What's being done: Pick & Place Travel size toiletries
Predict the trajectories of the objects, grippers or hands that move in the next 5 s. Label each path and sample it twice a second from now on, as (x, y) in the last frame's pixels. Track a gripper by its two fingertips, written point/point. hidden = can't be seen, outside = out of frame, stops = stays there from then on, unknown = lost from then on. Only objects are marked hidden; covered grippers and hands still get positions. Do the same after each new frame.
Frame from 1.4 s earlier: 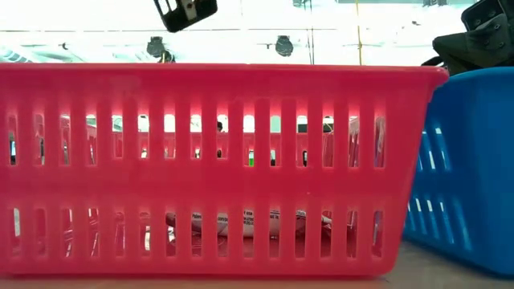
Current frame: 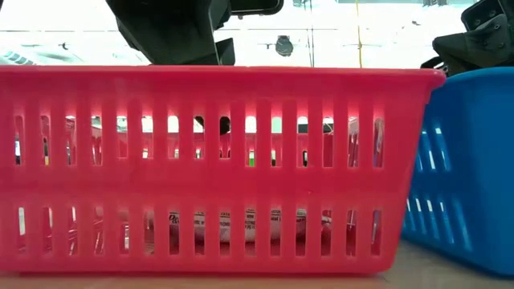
left gripper: (204, 128)/(228, 131) (187, 139)/(216, 140) (170, 150)/(205, 149) (153, 161)/(193, 157) (164, 166)/(199, 162) (176, 171)/(206, 168) (167, 187)/(200, 183) (153, 201)/(186, 198) (153, 204)/(182, 201) (156, 204)/(179, 201) (159, 204)/(175, 201)

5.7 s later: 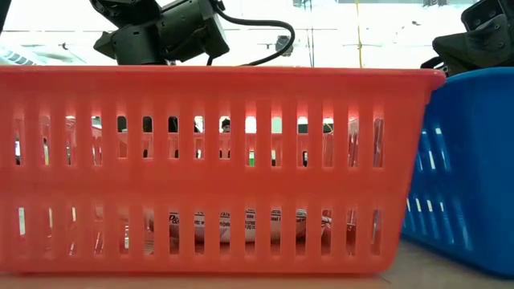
white toothpaste tube: hidden hidden (205, 128) (225, 49) (224, 14) (213, 24) (210, 40) (199, 148) (193, 234) stops
left gripper: (159, 204)/(175, 201) (172, 173)/(186, 170) (184, 142)/(196, 139) (216, 53)/(210, 52) (225, 14)/(195, 34) (217, 29)/(185, 54) (210, 59)/(183, 72) (212, 119)/(199, 123) (207, 120)/(226, 108) outside (193, 57)/(177, 66)

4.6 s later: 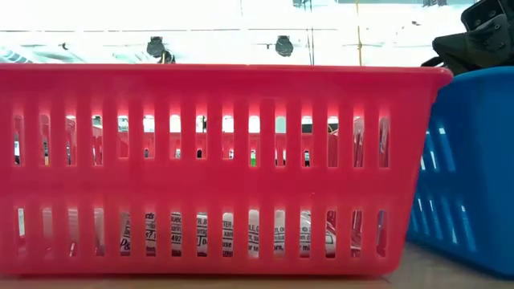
left gripper: outside (193, 57)/(177, 66) (151, 92)/(161, 92) (128, 120)/(147, 113) (124, 125)/(147, 119) (124, 125)/(149, 120) (124, 125)/(148, 120) (124, 125)/(145, 116) stops
right gripper: (434, 42)/(440, 51) (434, 42)/(440, 51) (429, 28)/(434, 37) (425, 22)/(430, 32) (399, 44)/(406, 44) (367, 70)/(384, 69) (346, 100)/(381, 111) (371, 157)/(416, 161) (390, 186)/(428, 188) (397, 194)/(426, 195) (400, 193)/(422, 195)

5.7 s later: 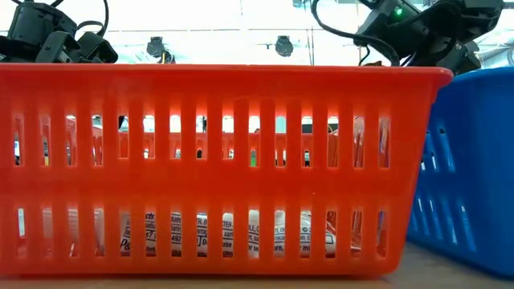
dark blue packet: hidden hidden (376, 58) (426, 18) hidden hidden (494, 48) (509, 96) (494, 189) (486, 216) (482, 223)
right gripper: (406, 191)/(416, 193) (385, 132)/(396, 135) (377, 63)/(389, 66) (426, 13)/(437, 14) outside outside (498, 40)/(511, 42) (501, 93)/(512, 96) (491, 127)/(512, 131) outside outside

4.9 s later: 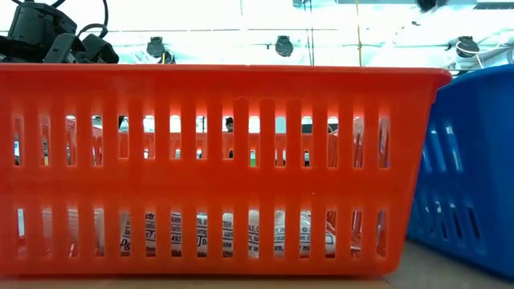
right gripper: outside outside (333, 80)/(365, 93) (317, 104)/(351, 113) (311, 144)/(349, 149) (324, 177)/(363, 180) (340, 197)/(369, 198) (349, 197)/(360, 199) outside outside outside

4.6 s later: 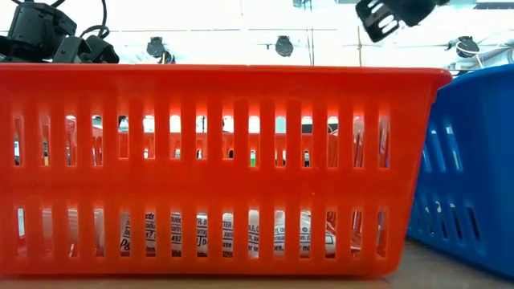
dark blue packet: (410, 3) hidden hidden (480, 20) (500, 61) (490, 127) (479, 192) (475, 218) stops
left gripper: (120, 122)/(140, 114) (120, 122)/(140, 114) (120, 122)/(140, 114) (120, 122)/(140, 114) (120, 122)/(140, 114) (119, 121)/(139, 113) (118, 121)/(138, 113) (122, 111)/(142, 100) (128, 96)/(148, 79) stops
right gripper: outside outside outside (495, 10)/(508, 13) (504, 50)/(512, 55) outside outside outside outside outside outside

